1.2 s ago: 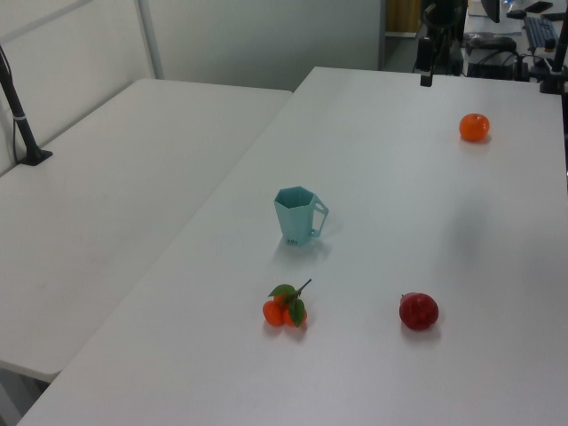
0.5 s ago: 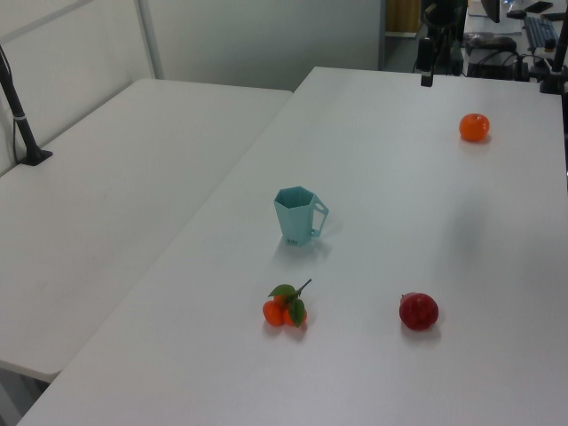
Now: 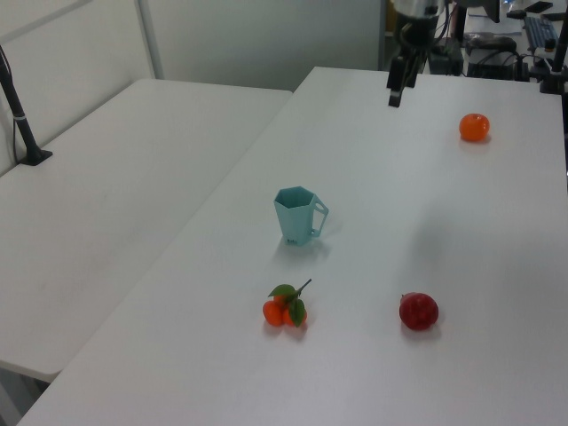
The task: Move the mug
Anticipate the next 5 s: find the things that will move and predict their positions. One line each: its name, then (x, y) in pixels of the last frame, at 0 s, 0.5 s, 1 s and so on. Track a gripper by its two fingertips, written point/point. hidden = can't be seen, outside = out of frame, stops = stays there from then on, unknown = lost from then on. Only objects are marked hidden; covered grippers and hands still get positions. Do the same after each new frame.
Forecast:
light blue hexagonal mug: (299, 215) (299, 215) (299, 215) (298, 215) (295, 214) (301, 196) (330, 161) (385, 148) (407, 161) (417, 172) (423, 177)
gripper: (408, 89)/(393, 107) (360, 147)/(348, 167) (339, 194)/(325, 217) (329, 209)/(319, 227) (319, 220)/(316, 226) (319, 208)/(315, 214) (356, 155)/(351, 160) (412, 144)/(408, 149) (436, 169)/(433, 175) (440, 172)/(436, 179) (456, 167)/(445, 188)

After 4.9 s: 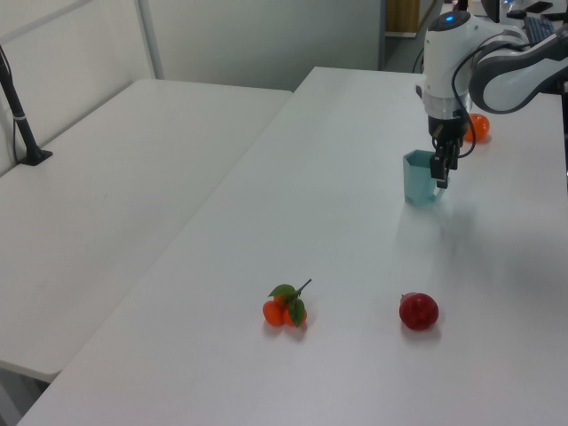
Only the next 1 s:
gripper: (452, 170)/(443, 187) (446, 131)/(434, 156) (439, 71)/(429, 92)

